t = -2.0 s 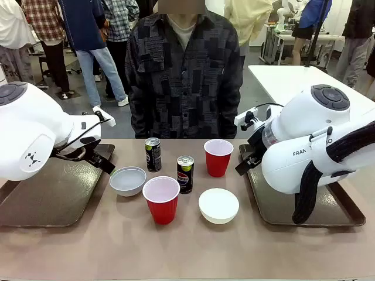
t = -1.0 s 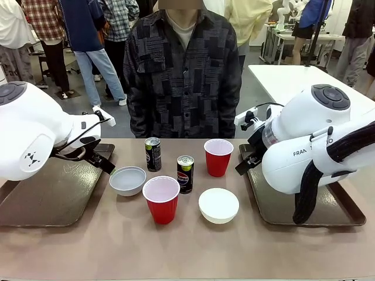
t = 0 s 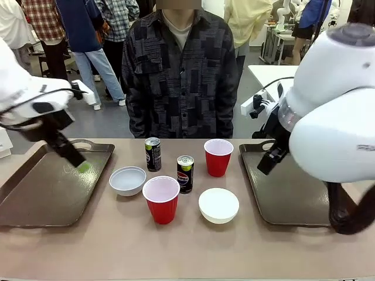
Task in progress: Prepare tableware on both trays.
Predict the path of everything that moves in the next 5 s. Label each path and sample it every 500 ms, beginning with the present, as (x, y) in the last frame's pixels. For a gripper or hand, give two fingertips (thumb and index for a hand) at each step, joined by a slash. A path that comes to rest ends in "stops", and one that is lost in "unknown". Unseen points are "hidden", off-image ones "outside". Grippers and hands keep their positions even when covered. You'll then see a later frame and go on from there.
black Pepsi can: (153, 155) (153, 155) (153, 155) (153, 155) (153, 155) (153, 155) (153, 155) (153, 155) (155, 148) (159, 133) (172, 98)
hand on the left: outside outside outside outside outside outside outside (152, 135)/(145, 144) (166, 141)/(153, 153) (170, 129)/(157, 143) (171, 89)/(180, 99)
robot's left gripper: (89, 168)/(72, 151) (61, 186)/(45, 166) (61, 177)/(46, 163) (27, 147)/(18, 156) outside outside outside stops
robot's right gripper: (282, 150)/(262, 170) (301, 159)/(278, 183) (301, 161)/(280, 170) (331, 155)/(322, 143) (354, 170)/(347, 153) (355, 178)/(347, 163) (359, 181)/(351, 164) (359, 181)/(350, 164) (358, 180)/(350, 163) (355, 180)/(344, 165) (310, 185)/(279, 184)

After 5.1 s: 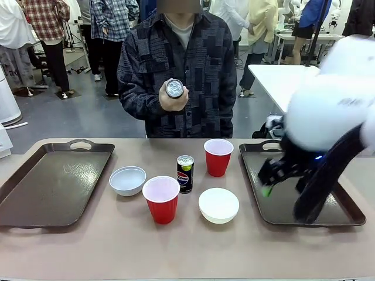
black Pepsi can: (175, 90) (125, 111) (66, 157) (67, 158) stops
red plastic cup: (218, 157) (218, 157) (218, 157) (218, 157) (218, 157) (218, 157) (218, 157) (218, 157) (218, 157) (240, 144) (273, 144)
white bowl: (219, 205) (219, 205) (219, 205) (219, 205) (219, 205) (218, 206) (220, 200) (233, 182) (267, 150) (286, 145) (296, 152)
hand on the left: (172, 79)/(186, 89) (138, 106)/(130, 121) (76, 161)/(54, 158) outside outside outside outside outside outside outside outside
hand on the right: outside outside outside outside outside outside outside (203, 139)/(212, 143) (204, 153)/(231, 159) (227, 143)/(251, 152) (258, 147)/(284, 146)
robot's right gripper: (299, 191)/(267, 193) (260, 202)/(228, 206) (259, 204)/(227, 207) (252, 200)/(223, 201) (240, 210)/(235, 210) (237, 209)/(232, 209) (236, 207)/(235, 207) (250, 180)/(248, 180) (286, 153)/(284, 153) (305, 148)/(304, 148) (314, 161)/(313, 161)

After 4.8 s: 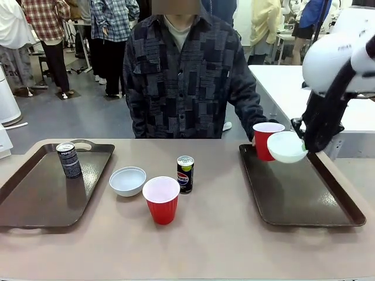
red plastic cup: (268, 141) (280, 149) (286, 155) stops
white bowl: (288, 147) (305, 159) (305, 164) (301, 173) (294, 188) (294, 193) (296, 194) stops
hand on the left: outside outside outside outside outside outside outside outside (144, 129)/(138, 135) (151, 143)/(140, 153) (161, 160)/(141, 175)
hand on the right: (253, 144)/(279, 143) (266, 147)/(289, 146) (278, 132)/(289, 133) outside outside outside outside outside outside outside outside
robot's left gripper: outside outside outside outside outside outside outside outside outside outside (9, 112)/outside
robot's right gripper: (307, 150)/(305, 149) (328, 161)/(326, 161) (325, 169)/(323, 169) (323, 172)/(321, 172) (312, 192)/(311, 192) (321, 191)/(297, 191) (334, 183)/(304, 185) (349, 168)/(313, 168) (349, 165)/(313, 164) (349, 166)/(312, 165) (339, 184)/(307, 171)

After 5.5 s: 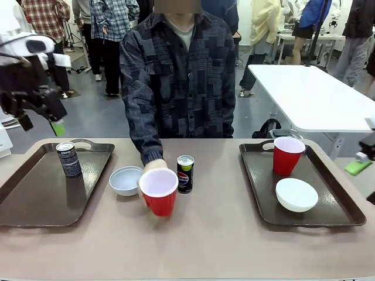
red plastic cup: (159, 191) (170, 67) (173, 42) (121, 81) (55, 130) (44, 152) (45, 155) stops
hand on the left: (171, 177)/(143, 198) (158, 66)/(181, 76) (156, 46)/(189, 51) (114, 82)/(127, 83) (62, 126)/(51, 122) (59, 146)/(41, 143) outside outside outside outside outside
robot's left gripper: (59, 134)/(30, 130) (77, 149)/(50, 143) outside (5, 176)/outside (32, 165)/(7, 159) (81, 158)/(52, 153) (101, 153)/(73, 149) (102, 154)/(74, 150) (113, 175)/(86, 174) (123, 177)/(97, 178) (117, 180)/(111, 180)
robot's right gripper: (370, 202)/(347, 174) outside/(359, 177) outside/(359, 177) outside/(359, 178) outside/(360, 178) outside/(360, 177) outside/(360, 177) outside/(357, 176) (350, 200)/(334, 170) (337, 189)/(325, 161) (336, 188)/(325, 160)

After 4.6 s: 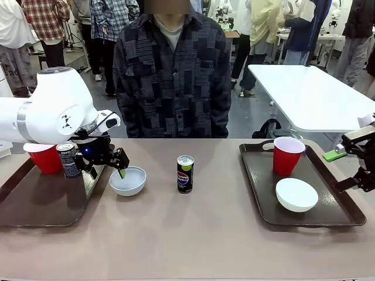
black Pepsi can: (185, 174) (185, 174) (185, 174) (185, 174) (209, 151) (259, 153) (263, 164) stops
pale blue-grey bowl: (128, 181) (128, 181) (129, 180) (126, 176) (98, 163) (66, 166) (42, 167) (49, 180) (56, 183) (62, 185) (62, 185)
hand on the right: outside outside (198, 145)/(209, 152) (180, 169)/(190, 177) (199, 154)/(208, 159) (247, 159)/(264, 161) (252, 170)/(270, 172) (245, 132)/(250, 135) outside outside outside
robot's left gripper: (122, 177)/(98, 178) (123, 180)/(106, 180) (117, 182)/(113, 182) (114, 178)/(113, 179) (85, 159)/(84, 158) (48, 166)/(47, 166) (24, 166)/(23, 166) (31, 179)/(30, 179) (40, 183)/(39, 183) (55, 186)/(34, 187) (51, 185)/(34, 186)

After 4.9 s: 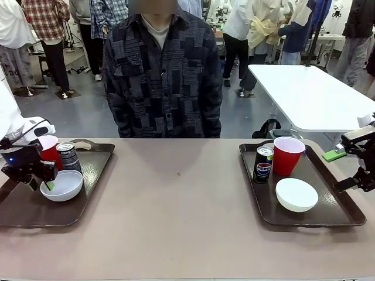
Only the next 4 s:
robot's left gripper: (55, 186)/(30, 187) (52, 175)/(22, 176) (45, 167)/(12, 167) (44, 166)/(10, 166) (63, 159)/(40, 166) (4, 109)/(13, 141) outside outside outside

